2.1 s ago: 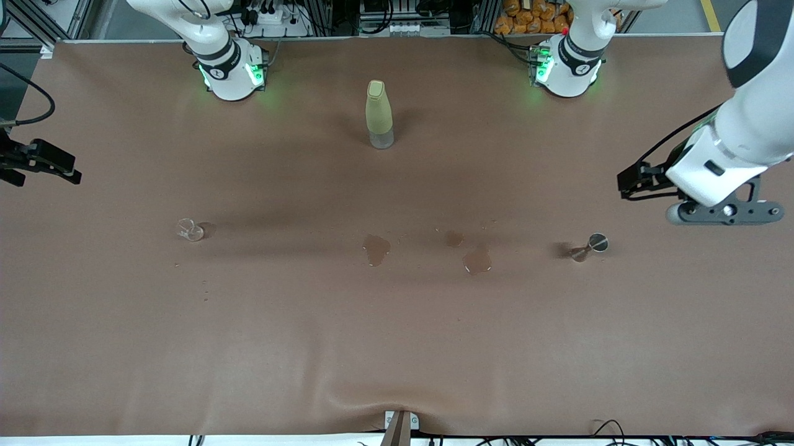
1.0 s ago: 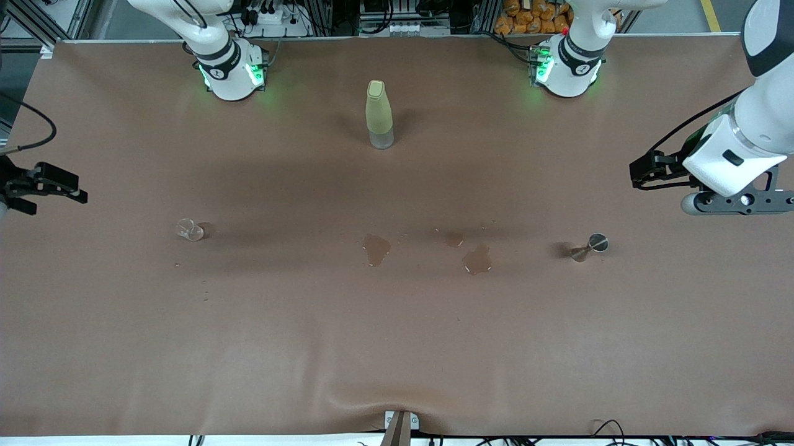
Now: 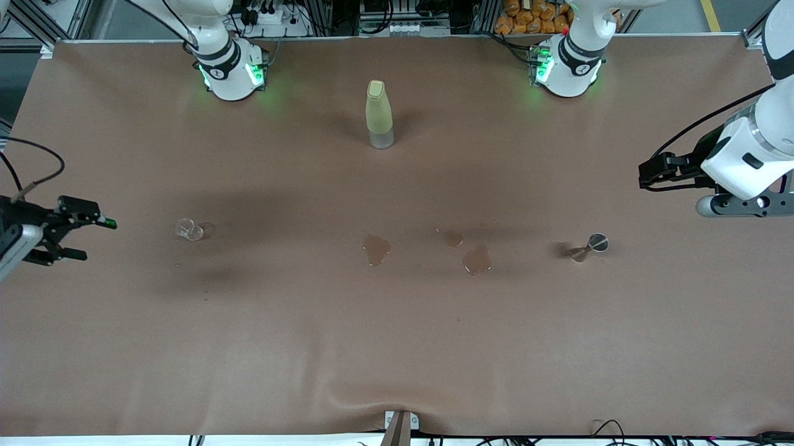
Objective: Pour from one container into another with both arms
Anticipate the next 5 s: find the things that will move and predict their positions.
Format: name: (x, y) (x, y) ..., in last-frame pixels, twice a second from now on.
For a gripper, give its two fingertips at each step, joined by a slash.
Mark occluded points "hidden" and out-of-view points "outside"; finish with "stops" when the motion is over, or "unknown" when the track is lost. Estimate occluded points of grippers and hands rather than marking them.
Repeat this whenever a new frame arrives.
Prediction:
robot's left gripper: (642, 184)/(693, 183) (641, 184)/(692, 183) (641, 184)/(692, 183) (643, 181)/(695, 187) (657, 188)/(698, 211) (678, 205)/(698, 239) (653, 218)/(656, 258) (635, 230)/(633, 268) (619, 237)/(617, 271) (602, 238)/(601, 271) (592, 239)/(591, 271)
robot's right gripper: (86, 254)/(114, 226) (106, 267)/(126, 235) (124, 271)/(135, 234) (117, 260)/(126, 224) (133, 249)/(138, 214) (156, 243)/(158, 210) (171, 244)/(174, 216) (183, 244)/(185, 218) (189, 240)/(191, 217) (191, 237)/(192, 220) (193, 240)/(194, 223)

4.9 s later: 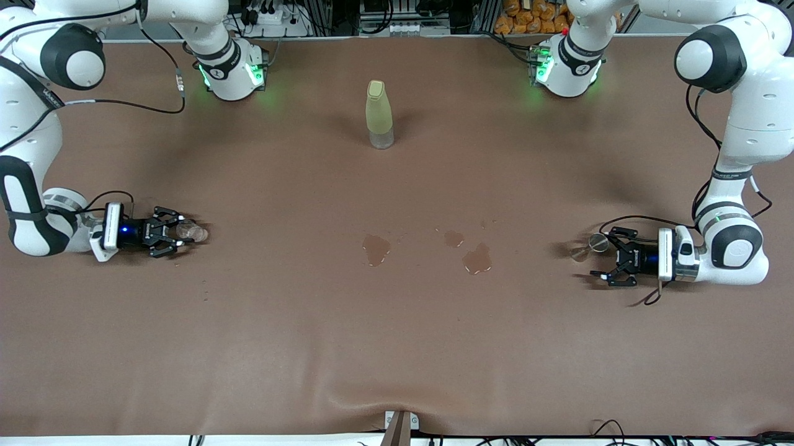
small clear glass: (191, 232) (194, 241) (209, 255) (232, 264) (238, 261) (255, 254) (273, 248) (291, 230) (306, 219) (322, 215) (357, 213)
steel jigger: (589, 248) (589, 248) (589, 248) (589, 249) (589, 252) (587, 255) (585, 258) (546, 263) (482, 265) (428, 262) (396, 253)
robot's left gripper: (592, 239)/(591, 271) (588, 241)/(587, 270) (583, 246)/(582, 266) (582, 247)/(581, 265) (579, 248)/(579, 262) (579, 251)/(578, 259) (576, 255)/(576, 263) (536, 264)/(535, 272) (470, 265)/(469, 274) (413, 261)/(413, 269) (378, 248)/(377, 256)
robot's right gripper: (192, 239)/(193, 222) (196, 249)/(196, 231) (213, 263)/(213, 244) (237, 273)/(238, 252) (243, 272)/(244, 250) (261, 267)/(262, 245) (280, 259)/(281, 237) (299, 244)/(302, 221) (309, 228)/(312, 206) (332, 228)/(336, 207) (386, 217)/(393, 197)

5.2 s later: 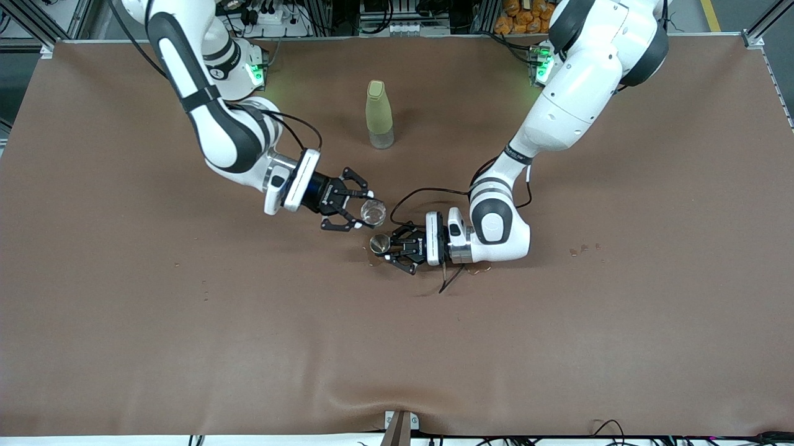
small clear glass: (373, 212) (372, 226) (383, 224) stops
robot's right gripper: (376, 227)/(384, 207) (374, 240)/(383, 221) (393, 231)/(402, 213) (391, 232)/(399, 217) (388, 234)/(395, 220) (387, 234)/(394, 221) stops

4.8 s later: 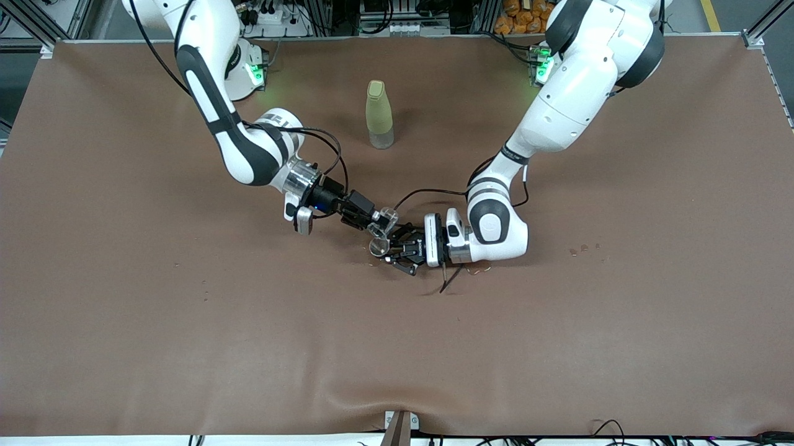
small clear glass: (385, 222) (385, 221) (385, 221) (386, 221) (387, 222) (387, 222) (387, 222) (380, 225) (331, 245) (242, 253) (197, 239)
steel jigger: (381, 251) (381, 251) (381, 251) (381, 251) (381, 251) (381, 251) (381, 251) (382, 252) (388, 258) (413, 266) (472, 263)
robot's left gripper: (376, 248)/(376, 256) (376, 249)/(376, 257) (376, 249)/(376, 257) (376, 249)/(376, 257) (376, 249)/(376, 257) (376, 249)/(376, 257) (376, 249)/(376, 257) (376, 249)/(376, 257) (382, 257)/(383, 265) (406, 262)/(407, 271) (460, 256)/(459, 265)
robot's right gripper: (386, 232)/(390, 225) (386, 232)/(389, 226) (386, 231)/(389, 227) (387, 230)/(388, 228) (388, 230)/(389, 229) (388, 230)/(387, 231) (388, 230)/(387, 232) (387, 232)/(389, 230) (339, 256)/(343, 244) (248, 264)/(252, 245) (189, 251)/(191, 232)

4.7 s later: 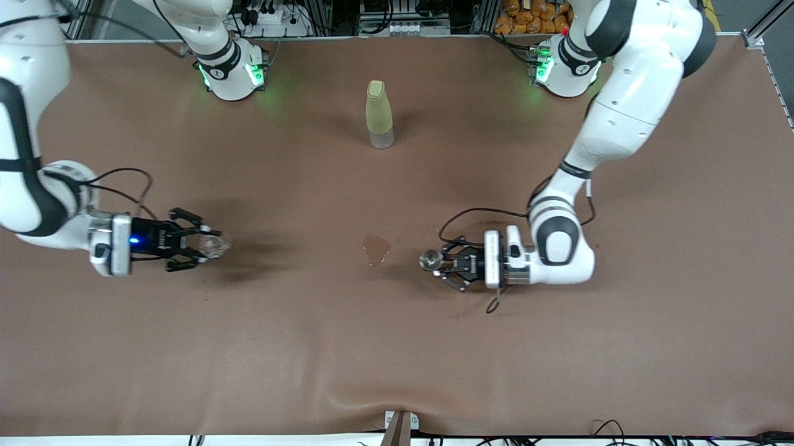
small clear glass: (212, 245) (189, 235) (179, 230) stops
steel jigger: (431, 265) (496, 263) (557, 261) (592, 258) (595, 254) (596, 251) (597, 246) stops
robot's left gripper: (424, 260)/(424, 268) (483, 255)/(482, 263) (552, 255)/(551, 264) (588, 251)/(588, 260) (585, 249)/(586, 257) (587, 246)/(587, 254) (586, 240)/(588, 259) (612, 235)/(613, 268) (651, 244)/(656, 279) (651, 234)/(675, 266) (614, 234)/(653, 249)
robot's right gripper: (219, 255)/(221, 236) (186, 247)/(189, 228) (182, 234)/(184, 217) (185, 239)/(187, 222) (177, 238)/(179, 221) (173, 240)/(177, 211) (135, 254)/(136, 218) (108, 268)/(108, 227) (115, 272)/(136, 237) (117, 266)/(154, 243) (83, 229)/(128, 219)

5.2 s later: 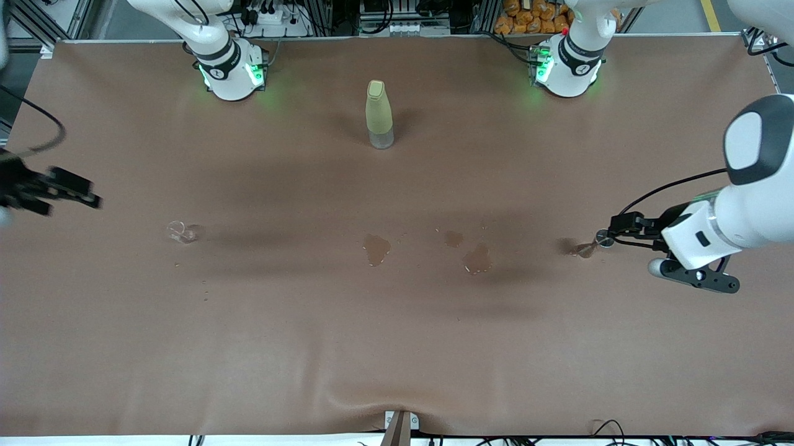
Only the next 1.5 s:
robot's left gripper: (610, 234)/(652, 245) (610, 231)/(655, 233) (626, 220)/(673, 219) (637, 236)/(684, 231)
robot's right gripper: (52, 210)/(98, 204) (30, 162)/(76, 157) (10, 150)/(62, 148) (9, 154)/(61, 152)

